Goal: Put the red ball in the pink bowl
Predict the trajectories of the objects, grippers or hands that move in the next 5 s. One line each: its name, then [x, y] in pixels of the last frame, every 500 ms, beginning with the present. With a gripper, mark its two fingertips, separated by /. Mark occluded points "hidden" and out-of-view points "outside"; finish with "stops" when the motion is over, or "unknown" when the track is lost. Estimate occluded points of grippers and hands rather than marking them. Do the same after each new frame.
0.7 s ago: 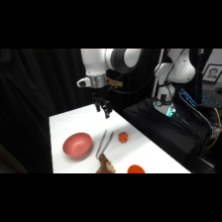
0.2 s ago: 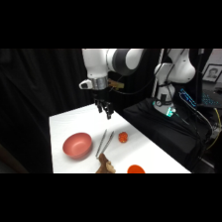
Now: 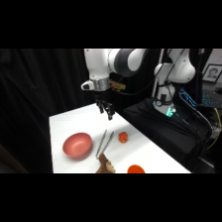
red ball: [123, 137] [123, 137] [123, 137] [123, 137] [123, 137] [123, 137] [123, 137] [123, 138] [122, 136] [120, 131] [116, 125]
gripper: [102, 112]/[110, 119] [109, 117]/[117, 124] [112, 121]/[119, 129] [115, 125]/[122, 133] [117, 129]/[124, 137] [119, 131]/[127, 139] [120, 134]/[127, 142] [121, 138]/[124, 141] [121, 137]/[122, 138] [121, 131]/[122, 132] [117, 126]/[118, 127]

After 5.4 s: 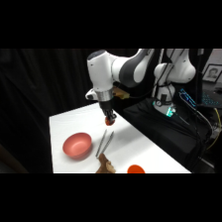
red ball: [110, 121] [98, 119] [86, 121] [79, 126] [77, 131] [78, 136] [77, 140] [78, 146] stops
gripper: [110, 122]/[111, 123] [99, 120]/[99, 121] [86, 123]/[86, 124] [79, 127]/[80, 128] [78, 132]/[78, 134] [79, 137]/[80, 138] [79, 141]/[79, 142] [76, 139]/[78, 146] [76, 133]/[79, 143] [77, 125]/[80, 134] [81, 116]/[85, 124]

